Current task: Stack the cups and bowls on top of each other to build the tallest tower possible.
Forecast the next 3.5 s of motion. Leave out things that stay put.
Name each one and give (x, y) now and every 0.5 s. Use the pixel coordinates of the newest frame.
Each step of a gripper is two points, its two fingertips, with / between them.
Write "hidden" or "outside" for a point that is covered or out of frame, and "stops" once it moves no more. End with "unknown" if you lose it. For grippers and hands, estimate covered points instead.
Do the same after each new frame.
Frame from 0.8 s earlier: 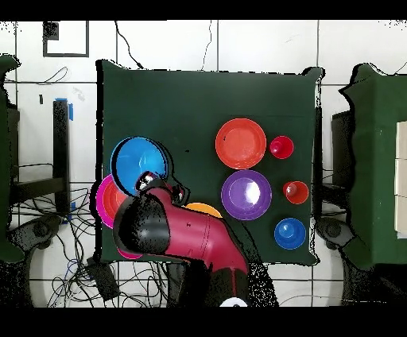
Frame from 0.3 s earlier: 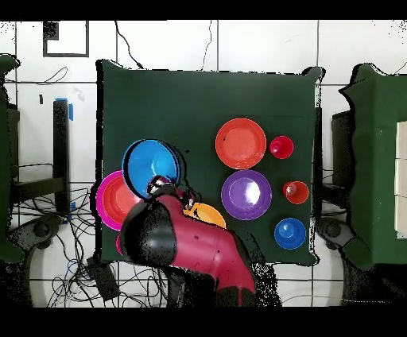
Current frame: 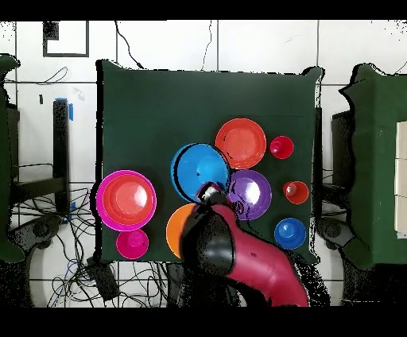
light blue bowl: (200, 173) (235, 196) (214, 215) (188, 233) (163, 244) (147, 251) (142, 250) (139, 246)
gripper: (219, 185)/(219, 185) (255, 209)/(255, 209) (234, 225)/(234, 225) (209, 240)/(209, 240) (180, 252)/(180, 252) (165, 261)/(165, 261) (160, 261)/(160, 261) (156, 252)/(156, 252)

